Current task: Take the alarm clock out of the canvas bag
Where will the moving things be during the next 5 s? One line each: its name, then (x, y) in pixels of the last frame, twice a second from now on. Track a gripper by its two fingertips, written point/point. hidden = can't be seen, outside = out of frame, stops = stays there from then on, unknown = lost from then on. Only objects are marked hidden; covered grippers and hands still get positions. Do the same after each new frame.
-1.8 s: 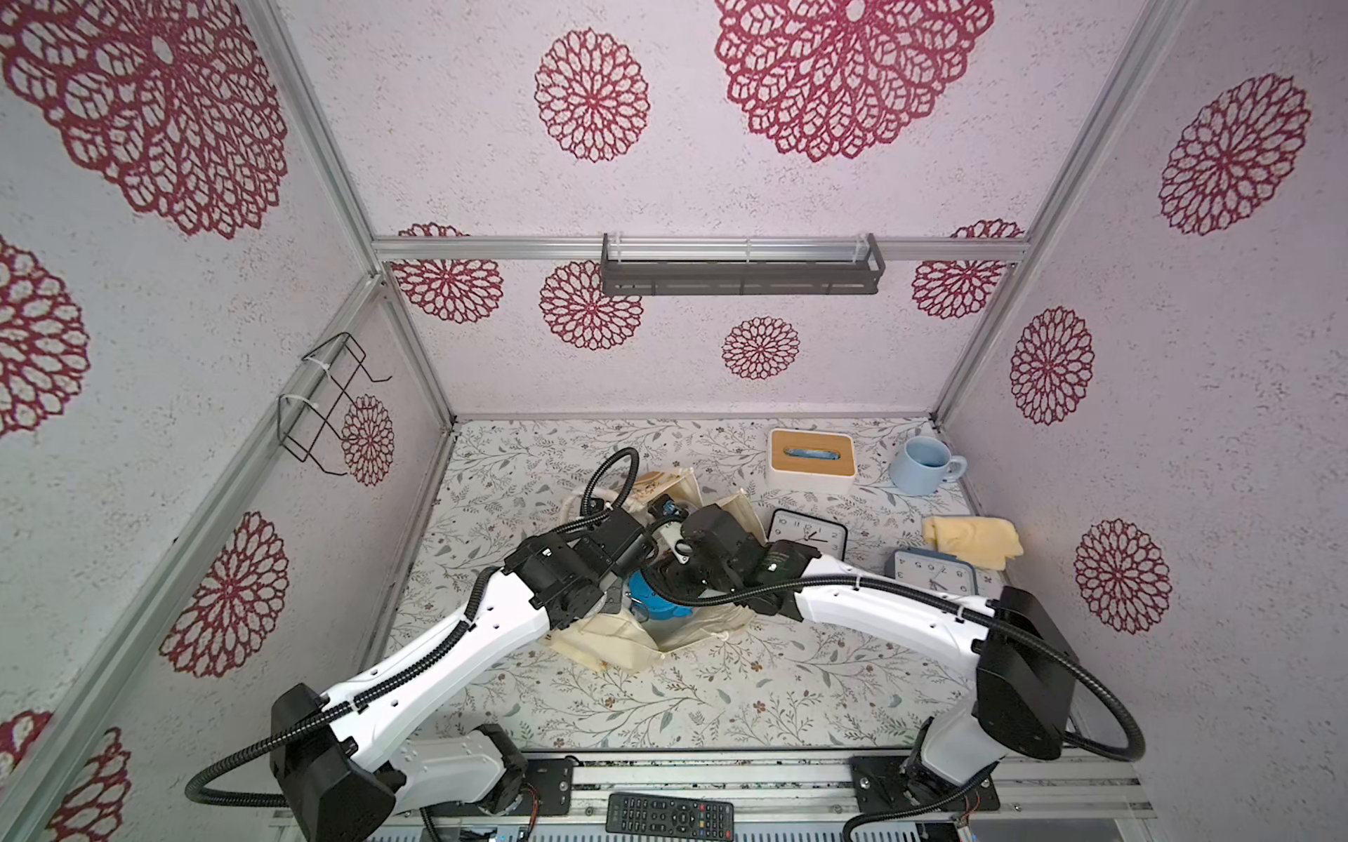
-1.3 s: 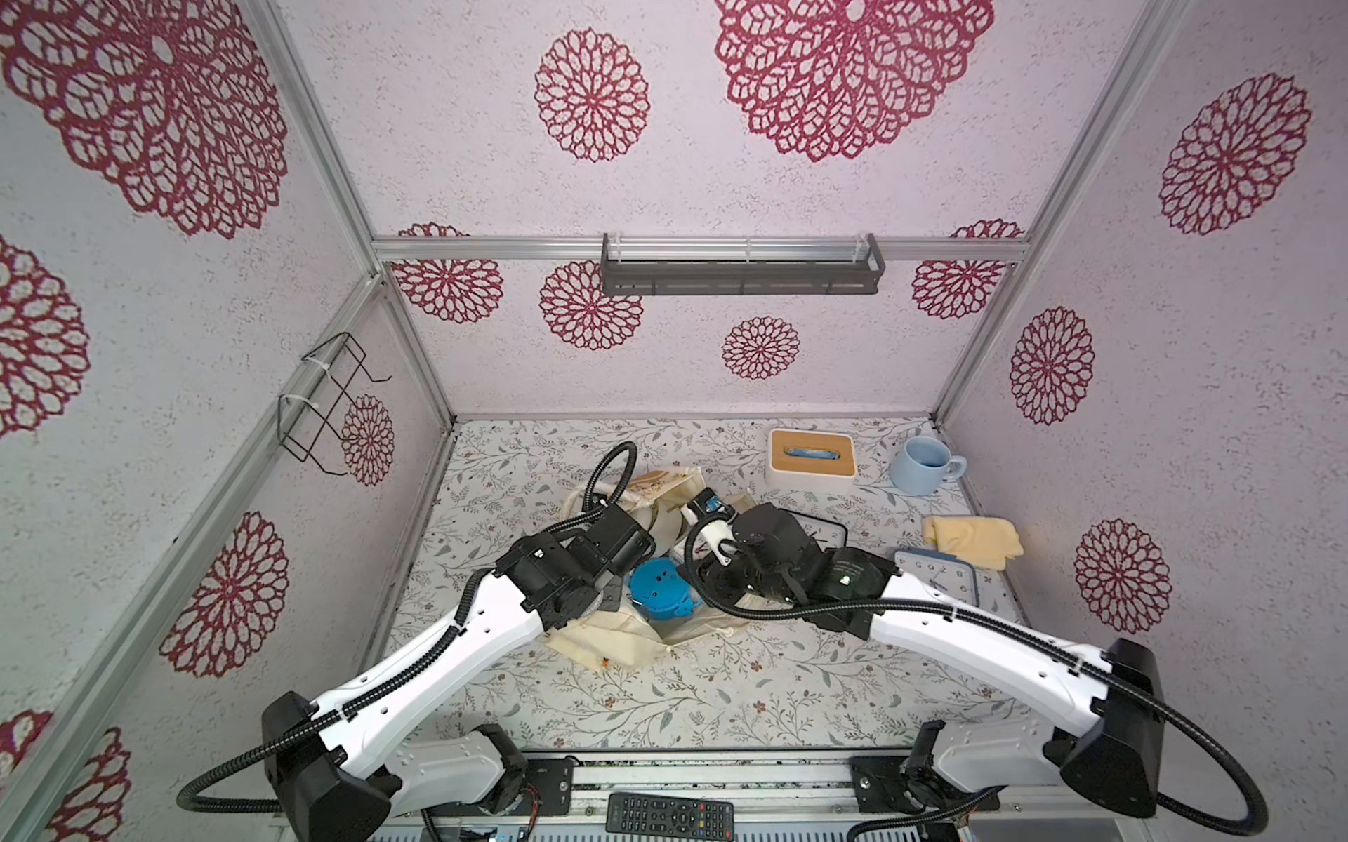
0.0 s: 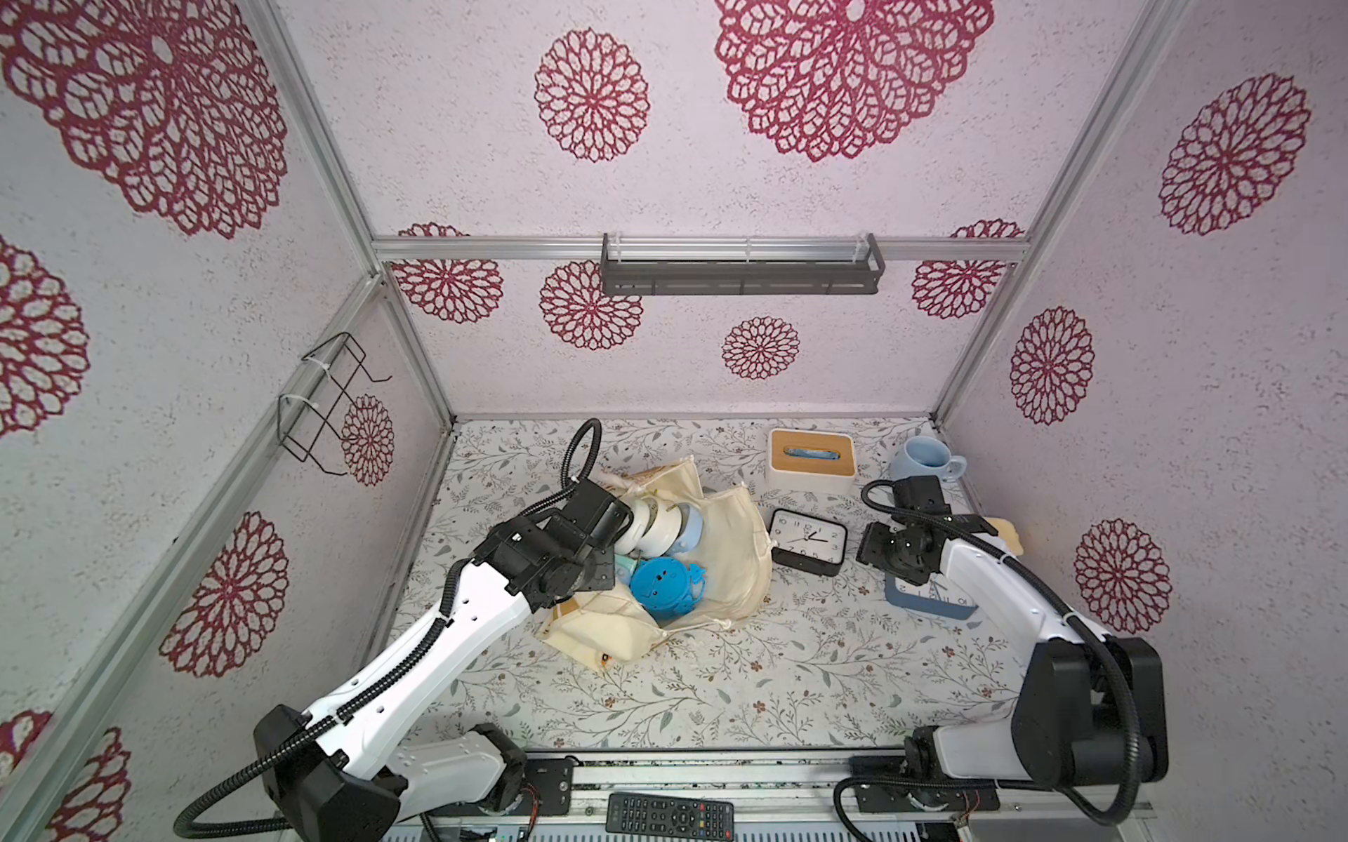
robot's left gripper: (585, 565)/(587, 564) (588, 563)/(591, 562) (589, 562)/(591, 562) (595, 572)/(598, 572) (607, 585)/(609, 585) stops
robot's right gripper: (859, 552)/(892, 566) (849, 557)/(880, 570) (846, 552)/(877, 566) (842, 523)/(881, 541) (755, 528)/(781, 523) (666, 560)/(697, 568) (617, 534)/(647, 547) (613, 520)/(648, 533) (620, 506)/(655, 519) (609, 502)/(644, 514) (618, 522)/(649, 536)

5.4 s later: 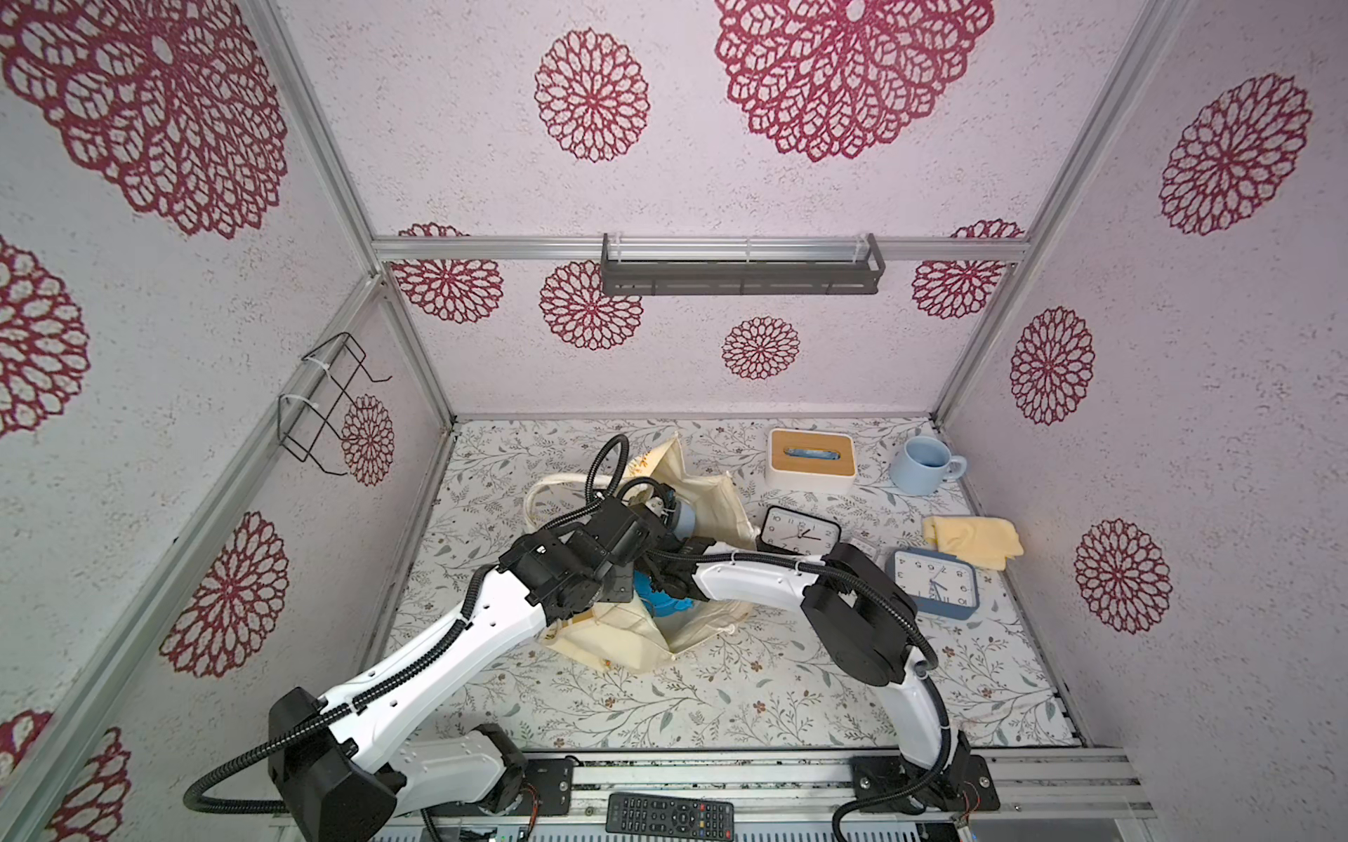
cream canvas bag: (647, 556) (651, 560) (657, 564) (659, 566) (661, 566) (664, 566) (666, 568) (670, 573) (673, 573) stops
chunky white round clock: hidden hidden hidden hidden (695, 528) (738, 505) (841, 532) (867, 605) (857, 597) stops
pale blue rounded square clock: (682, 518) (691, 524) hidden hidden hidden (693, 540) stops
robot's left gripper: (606, 574)/(608, 574) (603, 574)/(606, 574) (600, 573)/(602, 573) (600, 573)/(603, 573) (600, 573)/(602, 573) (597, 573)/(600, 573) (583, 567)/(585, 566) (604, 578)/(607, 579) (617, 579)/(619, 579) (632, 581)/(634, 581) (639, 582)/(641, 582)
robot's right gripper: (608, 527)/(627, 538) (615, 529)/(632, 537) (634, 525)/(652, 531) (652, 534)/(669, 540) (669, 563)/(687, 567) (728, 514)/(742, 517) (837, 538)/(852, 547) (862, 595)/(873, 612) (855, 584)/(863, 601) stops

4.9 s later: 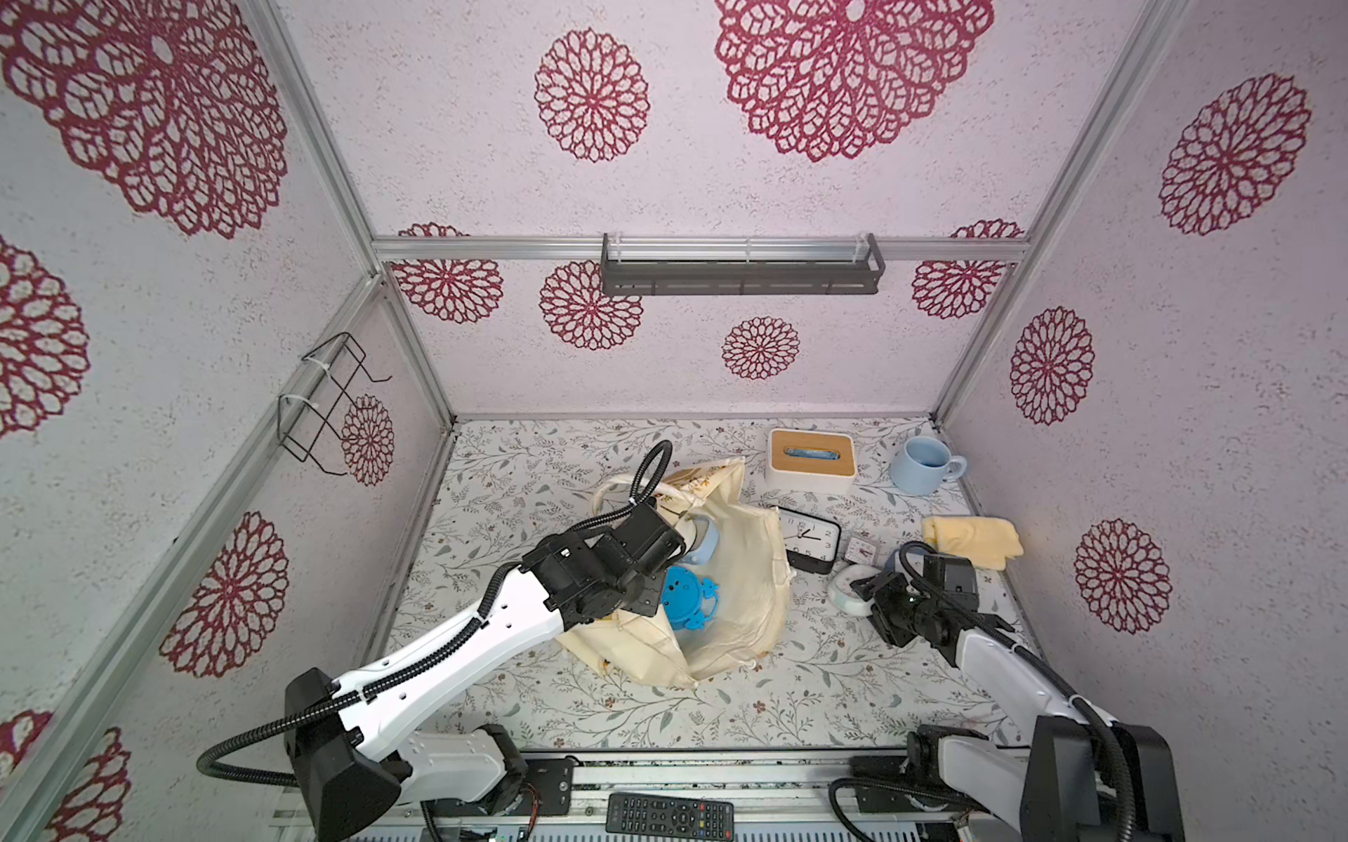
cream canvas bag: (682, 575) (685, 579) (687, 582) (687, 583) (699, 592) (702, 593) (705, 595) (706, 596) (706, 596) (706, 594) (695, 587)
robot's right gripper: (853, 586)/(866, 613) (855, 567)/(877, 605) (846, 513)/(870, 536) (708, 569)/(738, 574) (663, 560)/(696, 575) (675, 549)/(705, 576) (683, 553)/(714, 583) (683, 549)/(704, 573) (679, 544)/(702, 568) (677, 533)/(697, 556) (677, 538)/(693, 555)

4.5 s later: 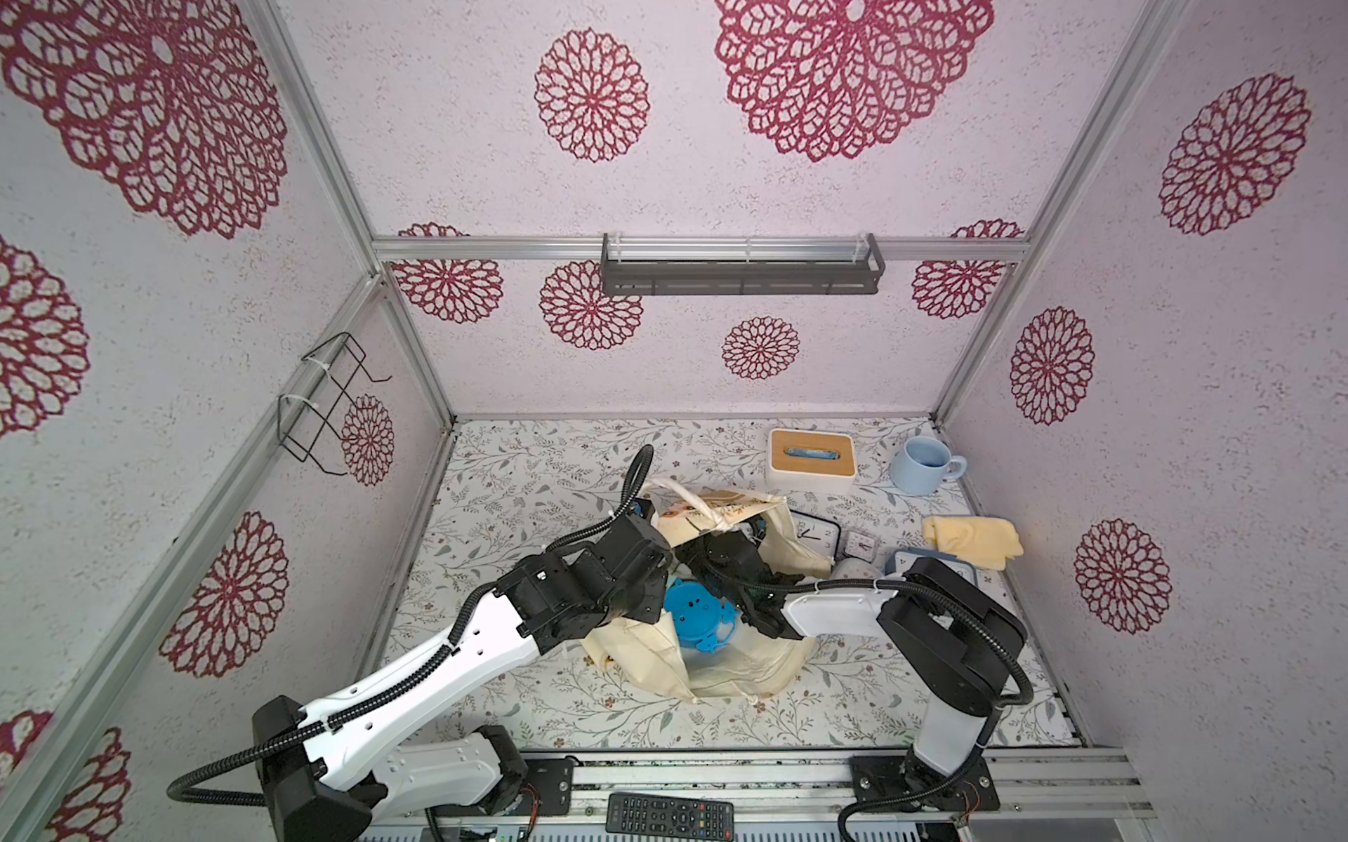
cream canvas bag: (706, 594) (695, 587) (660, 574) (623, 571) (617, 579) stops
white round alarm clock: hidden hidden (687, 527) (721, 492) (749, 479) (729, 500) stops
mint green square alarm clock: hidden hidden (675, 591) (678, 613) (649, 625) (650, 624) (651, 623) (651, 623) (651, 623) hidden (651, 623)
bright blue round clock: (699, 617) (694, 614) (658, 602) (611, 592) stops
robot's left gripper: (649, 583)/(651, 583) (640, 578)/(643, 578) (572, 564)/(575, 564) (529, 561)/(532, 560) (534, 564)/(536, 563) (542, 567)/(544, 566) (546, 566)/(548, 565) (550, 567)/(552, 566) stops
robot's right gripper: (677, 533)/(697, 556) (677, 538)/(693, 555) (671, 541)/(692, 546) (729, 496)/(746, 496) (761, 479)/(779, 492) (725, 499)/(741, 515) (712, 487)/(736, 512) (725, 487)/(756, 511) (688, 553)/(717, 528) (662, 636)/(681, 587) (647, 647)/(667, 595)

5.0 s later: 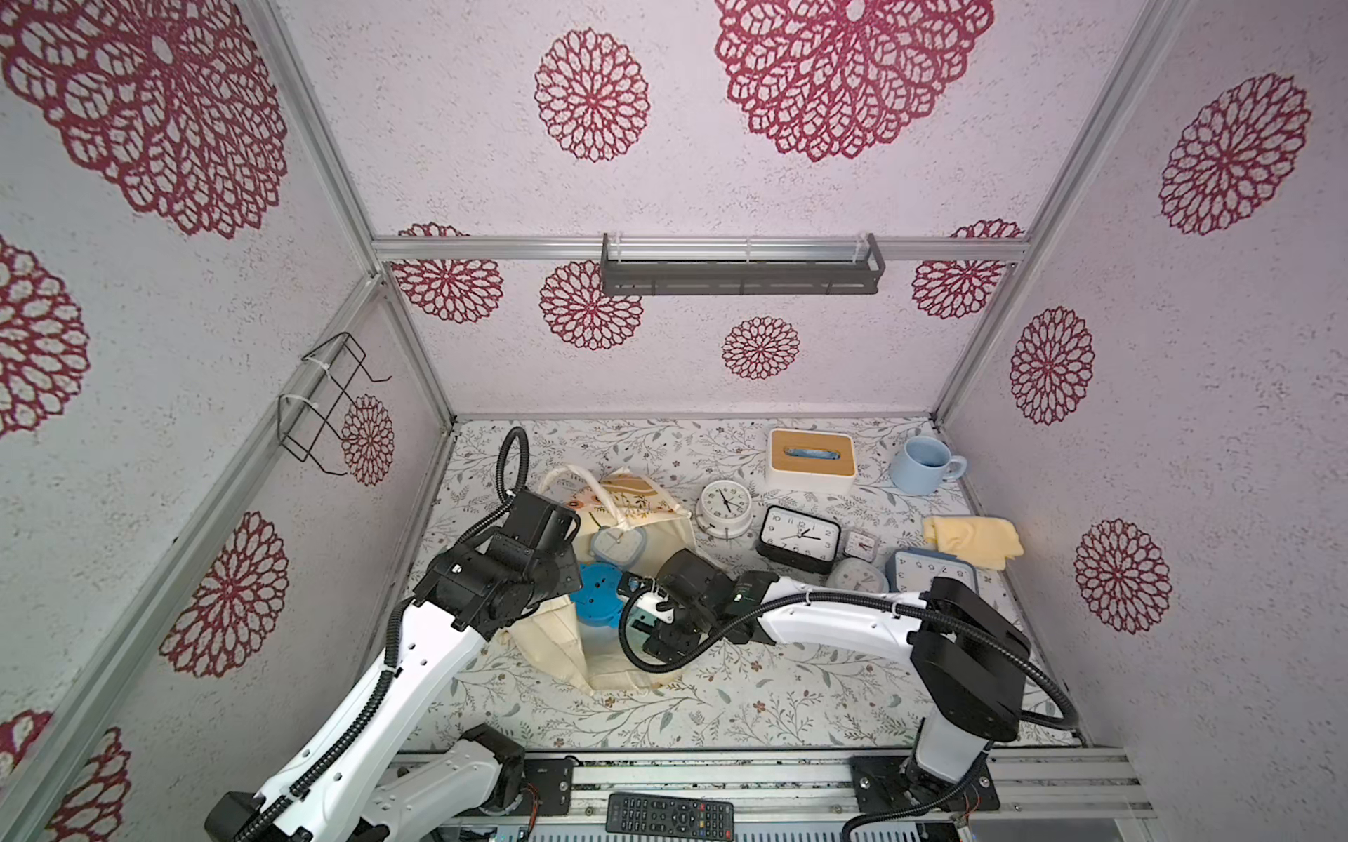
mint green square alarm clock: (651, 623) hidden hidden hidden (735, 578) (762, 555) (758, 537) (754, 535) (738, 548) (733, 554) (731, 557)
robot's left gripper: (558, 571)/(560, 570) (558, 571)/(560, 570) (556, 570)/(558, 570) (555, 568)/(557, 567) (554, 564)/(556, 563) (548, 554)/(582, 547) (567, 520)/(626, 523) (619, 530)/(664, 572) (661, 500)/(694, 558) (702, 516)/(719, 579) (729, 534)/(737, 585)
robot's right gripper: (647, 647)/(667, 594) (638, 632)/(657, 587) (643, 631)/(655, 600) (645, 626)/(663, 597) (714, 571)/(732, 581) (745, 533)/(756, 556) (745, 516)/(750, 537) (745, 512)/(746, 536) (722, 531)/(724, 554) (717, 537)/(720, 560) (715, 541)/(718, 563)

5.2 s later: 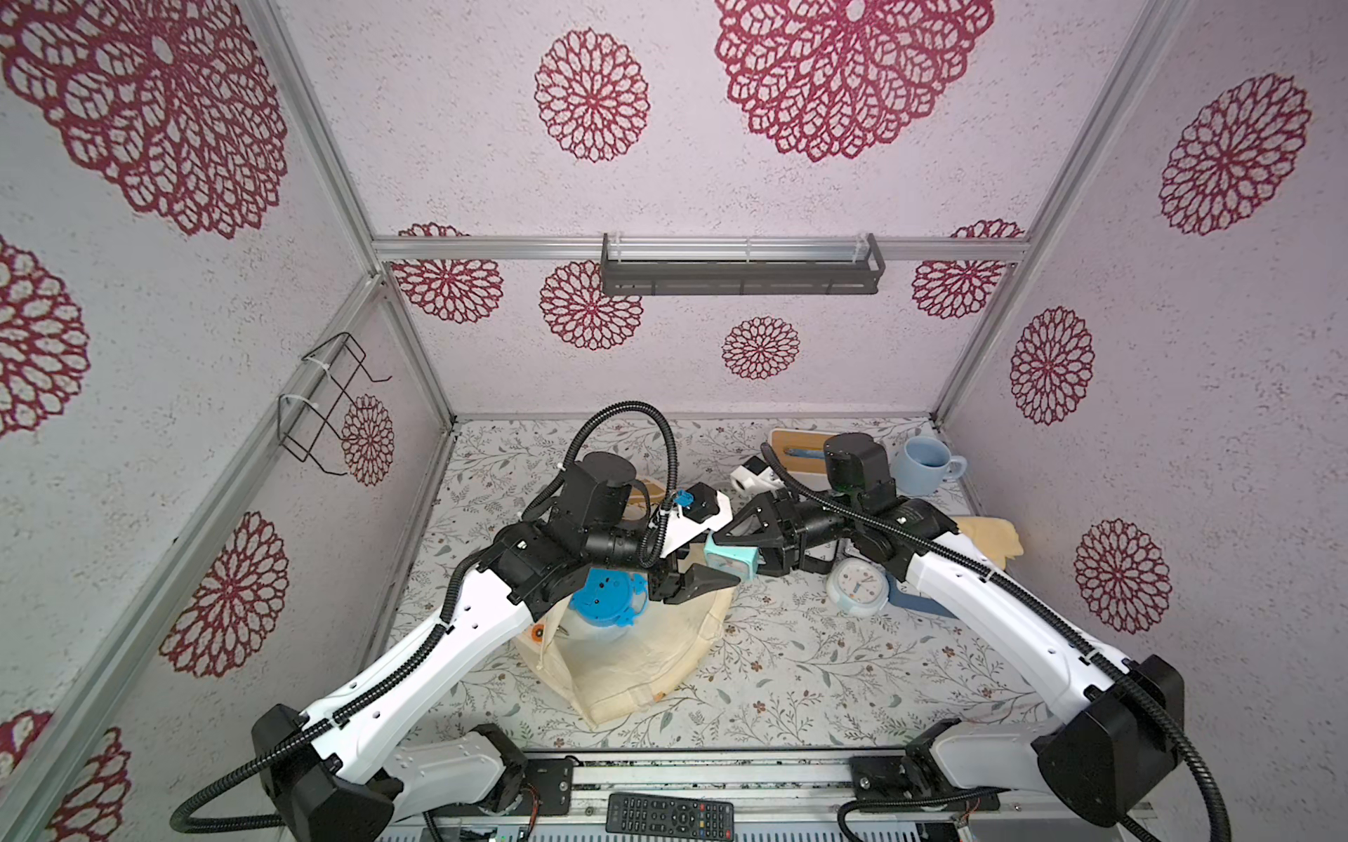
mint green square alarm clock: (731, 558) (731, 548) (731, 539) (727, 500) (739, 484) (747, 467) (746, 465) (744, 463) (760, 503) (777, 543) (763, 562)
robot's left gripper: (731, 540)/(738, 582) (732, 547)/(736, 575) (726, 534)/(734, 555) (720, 494)/(734, 504) (730, 488)/(743, 487) (740, 471)/(751, 468) (741, 472)/(752, 467) (739, 472)/(753, 466) (685, 465)/(714, 454) (614, 482)/(650, 471) (600, 497)/(641, 488)
robot's right gripper: (715, 541)/(718, 563) (716, 545)/(718, 569) (744, 496)/(748, 519) (805, 512)/(809, 494) (781, 486)/(776, 496) (768, 477)/(759, 487) (760, 469)/(754, 477) (759, 465)/(755, 471) (768, 476)/(767, 483) (789, 539)/(792, 548) (771, 562)/(778, 572)

